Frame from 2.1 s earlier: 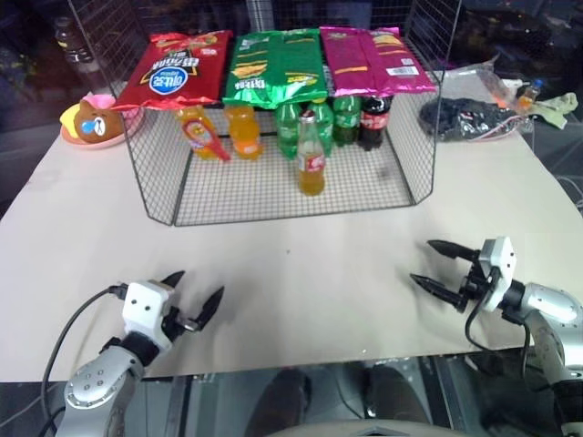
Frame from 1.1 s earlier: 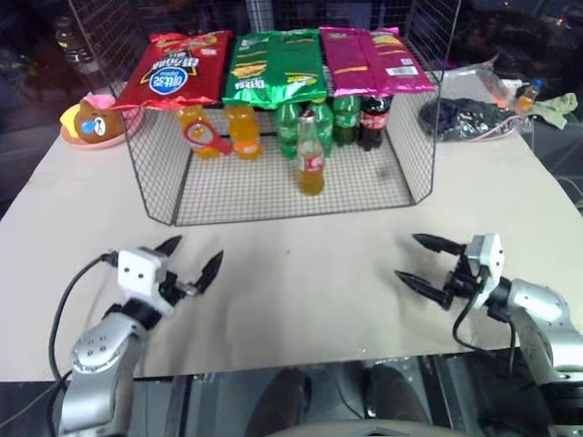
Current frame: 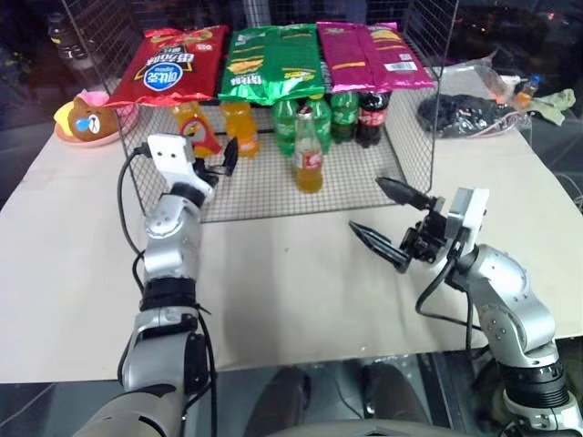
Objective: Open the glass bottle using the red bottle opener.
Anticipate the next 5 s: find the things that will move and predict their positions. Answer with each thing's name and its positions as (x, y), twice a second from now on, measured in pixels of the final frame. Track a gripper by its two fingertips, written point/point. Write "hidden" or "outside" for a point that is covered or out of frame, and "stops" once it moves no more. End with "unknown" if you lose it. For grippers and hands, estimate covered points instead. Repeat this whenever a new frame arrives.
red bottle opener: (199, 135) (206, 135) (214, 136) (223, 136) (254, 145) (307, 186) (327, 205) (328, 209) (333, 211) (360, 198) (389, 178)
left gripper: (191, 136)/(236, 137) (201, 136)/(210, 132) (214, 135)/(220, 133) (224, 133)/(231, 132) (255, 144)/(261, 144) (309, 184)/(314, 187) (330, 201)/(336, 206) (331, 207)/(337, 211) (330, 208)/(337, 214) (312, 179)/(329, 196) (280, 124)/(312, 140)
right gripper: (375, 178)/(349, 221) (377, 180)/(351, 221) (375, 181)/(349, 222) (367, 189)/(340, 226) (365, 194)/(339, 227) (346, 216)/(325, 246) (329, 222)/(312, 252) (328, 229)/(318, 247) (332, 232)/(327, 240) (356, 219)/(353, 223) (382, 198)/(378, 202)

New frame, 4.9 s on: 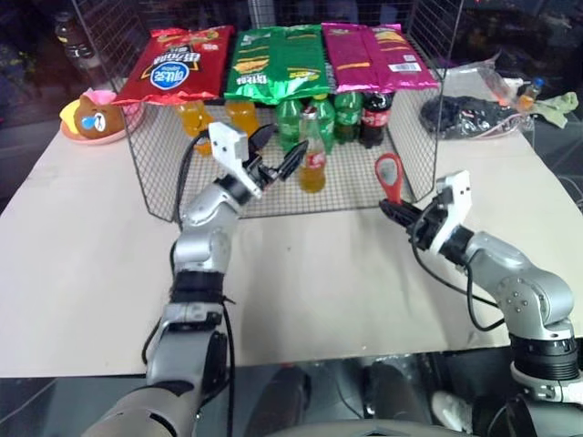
red bottle opener: (390, 179) (384, 173) (386, 166) (381, 160) (372, 155) (367, 153) (365, 157) (362, 160) (334, 171) (325, 176) (326, 175)
glass bottle of orange drink: (311, 157) (311, 157) (306, 156) (298, 173) (292, 200) (289, 217) (291, 218) stops
red and silver bottle cap: (308, 115) (308, 115) (300, 113) (290, 133) (283, 164) (281, 182) (283, 182) (285, 184) stops
left gripper: (276, 124)/(308, 140) (295, 127)/(327, 141) (294, 133)/(327, 145) (288, 149)/(324, 166) (283, 172)/(324, 197) (279, 184)/(322, 212) (276, 182)/(319, 206) (278, 181)/(305, 190) (279, 183)/(306, 192) (283, 183)/(311, 193) (282, 190)/(312, 204)
right gripper: (383, 199)/(379, 203) (378, 192)/(373, 196) (381, 185)/(375, 189) (378, 179)/(371, 183) (371, 173)/(364, 178) (367, 171)/(360, 176) (365, 174)/(358, 179) (363, 177)/(355, 182) (341, 179)/(332, 188) (334, 177)/(328, 186) (334, 176)/(328, 185)

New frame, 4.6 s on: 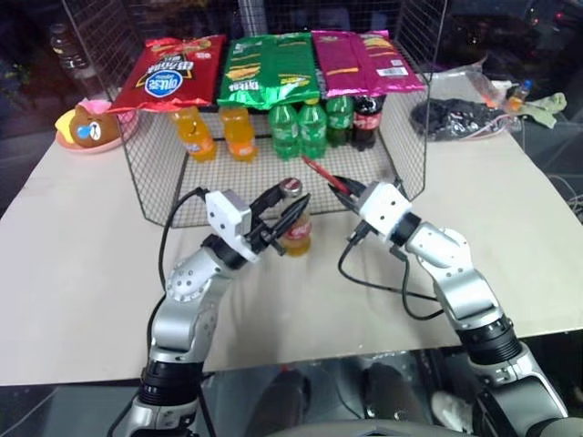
red bottle opener: (325, 175) (326, 175) (326, 175) (326, 176) (326, 178) (323, 182) (319, 185) (314, 184) (309, 183) (305, 182) (304, 182)
left gripper: (283, 183)/(311, 193) (282, 192)/(312, 207) (280, 196)/(315, 217) (278, 188)/(317, 211) (281, 191)/(312, 206) (283, 191)/(314, 206) (286, 191)/(317, 206) (287, 191)/(318, 206) (286, 191)/(317, 206) (283, 190)/(314, 204) (283, 189)/(313, 204)
right gripper: (334, 176)/(328, 186) (334, 176)/(328, 185) (334, 177)/(328, 185) (334, 178)/(328, 186) (334, 179)/(328, 187) (332, 183)/(325, 192) (328, 185)/(323, 194) (325, 178)/(323, 190) (323, 171)/(324, 186) (317, 172)/(317, 187) (315, 172)/(315, 186)

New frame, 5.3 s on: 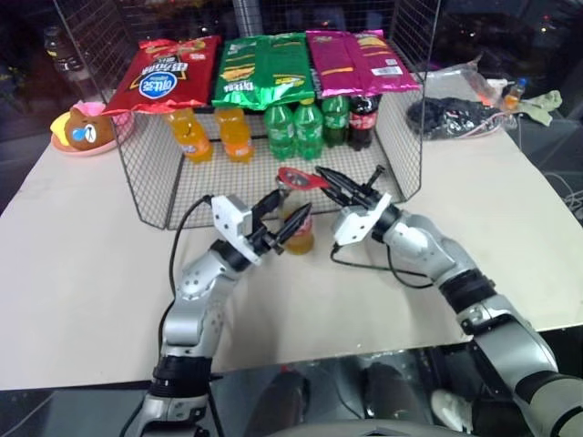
red bottle opener: (303, 179) (300, 177) (299, 171) (303, 169) (306, 177) (303, 181) (303, 176) (305, 169) (308, 159) (312, 149) (320, 146)
right gripper: (315, 167)/(317, 183) (314, 160)/(315, 176) (315, 151)/(315, 168) (317, 155)/(318, 172) (316, 167)/(317, 183) (313, 172)/(313, 186) (314, 162)/(315, 178) (318, 152)/(320, 169) (322, 140)/(324, 157) (326, 127)/(329, 145) (335, 127)/(337, 145)

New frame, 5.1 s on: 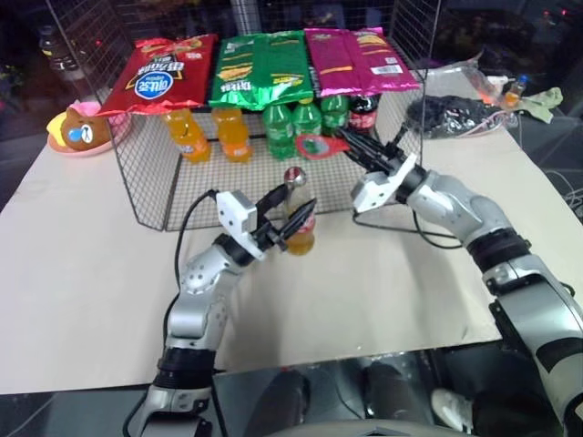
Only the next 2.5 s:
red bottle opener: (322, 146) (323, 165) (321, 159) (321, 156) (331, 176) (348, 210)
red and silver bottle cap: (294, 176) (294, 177) (283, 245) (275, 260) stops
left gripper: (288, 184)/(317, 198) (287, 185)/(316, 199) (288, 184)/(317, 199) (283, 191)/(321, 213) (280, 201)/(316, 227) (278, 214)/(305, 244)
right gripper: (337, 127)/(339, 146) (337, 147)/(339, 163) (336, 142)/(338, 159) (334, 139)/(337, 157) (341, 168)/(340, 182) (353, 217)/(346, 225)

